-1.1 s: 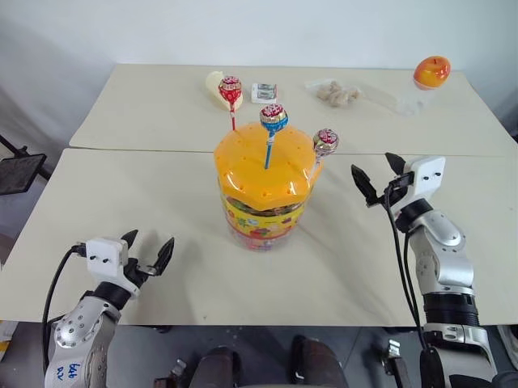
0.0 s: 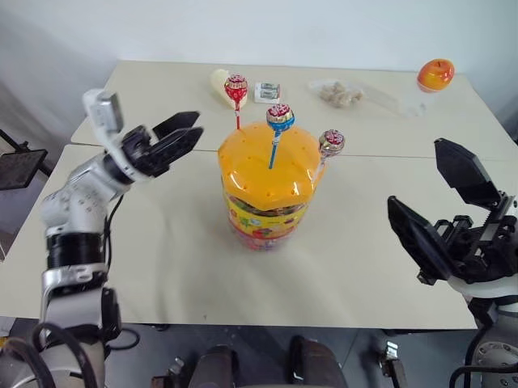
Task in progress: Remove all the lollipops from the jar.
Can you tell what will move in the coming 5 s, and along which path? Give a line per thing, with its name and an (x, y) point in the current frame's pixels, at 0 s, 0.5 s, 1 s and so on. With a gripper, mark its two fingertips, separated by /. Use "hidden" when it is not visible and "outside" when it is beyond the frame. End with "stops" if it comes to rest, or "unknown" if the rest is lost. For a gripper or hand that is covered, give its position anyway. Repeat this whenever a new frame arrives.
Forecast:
red lollipop: (236, 96) (233, 96) (198, 77) (125, 132) (115, 245) (130, 231) (137, 226) stops
pink lollipop with white stick: (329, 151) (326, 154) (324, 156) (321, 152) (333, 152) (327, 151) (321, 152) (355, 119) (416, 137) (415, 243) (401, 244)
blue lollipop: (278, 130) (276, 133) (272, 137) (267, 135) (281, 133) (273, 133) (268, 134) (269, 136) (271, 137) (265, 136) (263, 137)
left gripper: (199, 113)/(203, 129) (234, 105)/(236, 119) (203, 89)/(207, 93) (131, 140)/(134, 142) (106, 238)/(113, 247) (122, 182)/(132, 206) (163, 138)/(163, 172) (185, 142)/(182, 179) (193, 165)/(186, 207) (186, 178)/(177, 220) (175, 155)/(170, 189)
right gripper: (390, 197)/(436, 140) (362, 220)/(406, 158) (354, 246)/(383, 171) (344, 282)/(346, 203) (347, 254)/(349, 194) (336, 203)/(347, 156) (306, 194)/(313, 158) (329, 145)/(332, 133) (394, 153)/(398, 148) (405, 230)/(413, 214) (346, 194)/(358, 162)

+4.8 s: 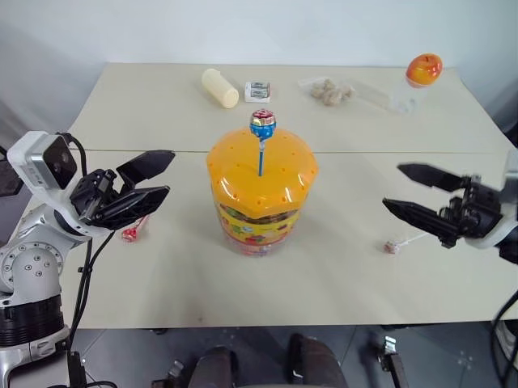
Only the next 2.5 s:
blue lollipop: (262, 137) (263, 137) (305, 150) (406, 180) (437, 240) (436, 255)
left gripper: (175, 153)/(169, 188) (175, 159)/(172, 190) (183, 165)/(178, 196) (202, 184)/(194, 223) (205, 194)/(198, 232) (166, 203)/(176, 230)
right gripper: (383, 200)/(397, 167) (291, 185)/(300, 156) (298, 182)/(301, 166) (405, 199)/(408, 194) (437, 253)/(442, 248) (398, 224)/(413, 195)

